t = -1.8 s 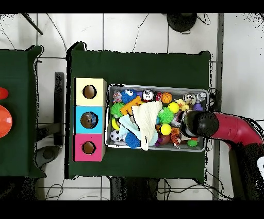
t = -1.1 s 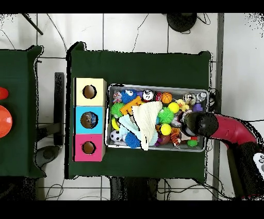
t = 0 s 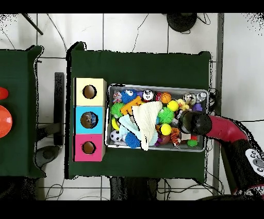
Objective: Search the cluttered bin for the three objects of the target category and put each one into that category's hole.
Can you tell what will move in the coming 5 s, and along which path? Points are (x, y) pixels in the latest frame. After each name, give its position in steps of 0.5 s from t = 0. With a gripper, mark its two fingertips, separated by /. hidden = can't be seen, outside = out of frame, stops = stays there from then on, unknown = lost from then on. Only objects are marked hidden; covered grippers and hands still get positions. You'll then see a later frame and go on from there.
shiny blue and white wrapped ball: (178, 121) (179, 119) (180, 119) (178, 120) hidden hidden hidden hidden (179, 110) (179, 111) hidden
yellow ball: (172, 106) (173, 104) (174, 104) (174, 104) (174, 105) (174, 105) (173, 101) (174, 98) stops
robot gripper: (181, 113)/(181, 126) (181, 111)/(181, 125) (181, 110)/(181, 124) (180, 111)/(178, 125) (176, 112)/(176, 126) (176, 110)/(176, 124) (177, 105)/(177, 119) (178, 101)/(178, 115) (178, 102)/(178, 116) (178, 103)/(178, 118) (176, 105)/(177, 119)

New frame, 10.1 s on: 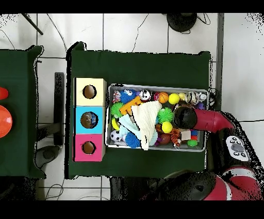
yellow ball: (167, 127) (167, 127) (167, 127) (163, 126) (160, 127) (162, 126) (162, 126) (162, 126) (162, 126) hidden hidden
robot gripper: (177, 108)/(177, 122) (179, 107)/(179, 121) (177, 111)/(177, 124) (174, 115)/(174, 126) (172, 115)/(173, 126) (174, 114)/(175, 125) (178, 109)/(179, 121) (168, 108)/(169, 120) (144, 109)/(145, 121) (119, 109)/(120, 121) (108, 110)/(109, 121)

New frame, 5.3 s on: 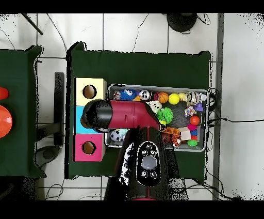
robot gripper: (101, 110)/(102, 121) (88, 112)/(90, 124) (82, 113)/(83, 124) (83, 112)/(84, 124) (83, 112)/(84, 123) (83, 111)/(84, 123) (83, 110)/(85, 122) (83, 110)/(85, 123) (85, 110)/(87, 124) stops

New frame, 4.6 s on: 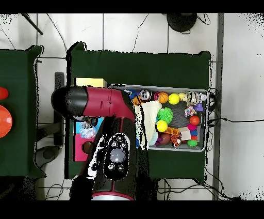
robot gripper: (88, 110)/(90, 125) (86, 109)/(87, 124) (83, 110)/(85, 125) (82, 117)/(84, 131) (82, 124)/(83, 137) (82, 128)/(84, 140) (84, 130)/(85, 140) (84, 130)/(85, 139) (84, 130)/(85, 138) (84, 129)/(85, 137) (84, 128)/(85, 136)

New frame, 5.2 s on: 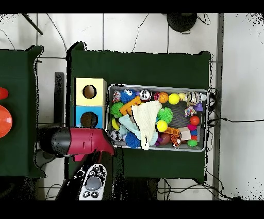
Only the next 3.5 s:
shiny blue and white wrapped ball: hidden (87, 124) hidden hidden hidden hidden hidden (92, 121)
robot gripper: (85, 128)/(85, 135) (85, 125)/(87, 132) (85, 127)/(87, 133) (85, 128)/(86, 135) (83, 129)/(85, 136) (100, 123)/(101, 132) (124, 122)/(125, 130) (137, 122)/(138, 130)

